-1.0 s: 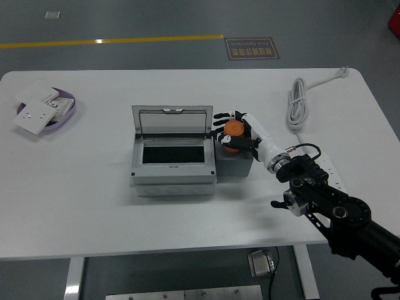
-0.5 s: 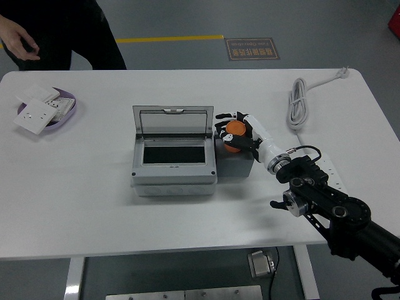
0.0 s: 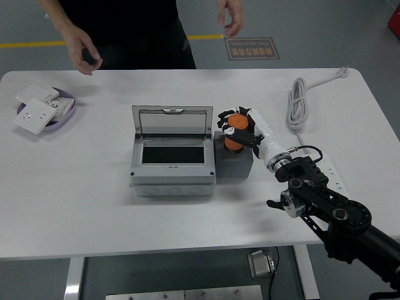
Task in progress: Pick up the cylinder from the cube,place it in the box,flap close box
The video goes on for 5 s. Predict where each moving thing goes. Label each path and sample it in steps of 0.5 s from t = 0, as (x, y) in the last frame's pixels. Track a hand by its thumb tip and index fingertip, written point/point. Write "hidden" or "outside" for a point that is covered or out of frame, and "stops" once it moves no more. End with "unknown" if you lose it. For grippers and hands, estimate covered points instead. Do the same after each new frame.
orange cylinder: (236, 133) (225, 126) (182, 138) (173, 141) (179, 142) (166, 153) (163, 156) (168, 153) stops
transparent box lid: (173, 121) (173, 121) (173, 121) (173, 121) (173, 121) (173, 121) (173, 122) (173, 123) (173, 124) (171, 152) (173, 151)
white and black robot hand: (223, 127)/(219, 116) (209, 120)/(205, 107) (159, 139)/(152, 130) (150, 150)/(146, 138) (162, 150)/(156, 133) (153, 149)/(149, 127) (159, 111)/(157, 93) (162, 93)/(163, 78) (182, 116)/(184, 103) (186, 140)/(185, 126) (238, 107)/(233, 86)
human hand on the left: (99, 59)/(91, 74) (143, 88)/(127, 114) (154, 104)/(132, 133) (156, 107)/(133, 136) (155, 106)/(133, 136) (154, 106)/(133, 135) (154, 107)/(133, 135) (156, 108)/(133, 136) (155, 110)/(132, 136) (153, 118)/(125, 144) (47, 10)/(49, 33)
human hand on the right: (221, 24)/(226, 36) (192, 99)/(211, 107) (196, 107)/(213, 131) (198, 107)/(214, 135) (199, 106)/(215, 133) (199, 106)/(214, 134) (198, 107)/(214, 134) (199, 108)/(214, 135) (199, 109)/(215, 136) (199, 114)/(220, 139) (124, 58)/(130, 65)

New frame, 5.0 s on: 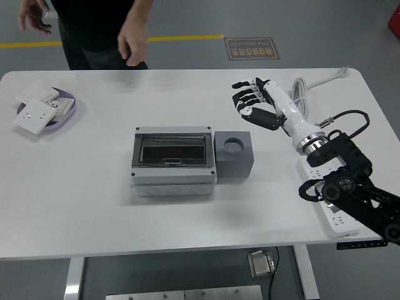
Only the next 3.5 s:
white and black robot hand: (238, 107)/(233, 86) (311, 87)/(312, 63) (329, 68)/(333, 45) (308, 66)/(314, 45) (313, 71)/(321, 47) (322, 69)/(333, 44) (319, 74)/(331, 51) (315, 77)/(327, 54)

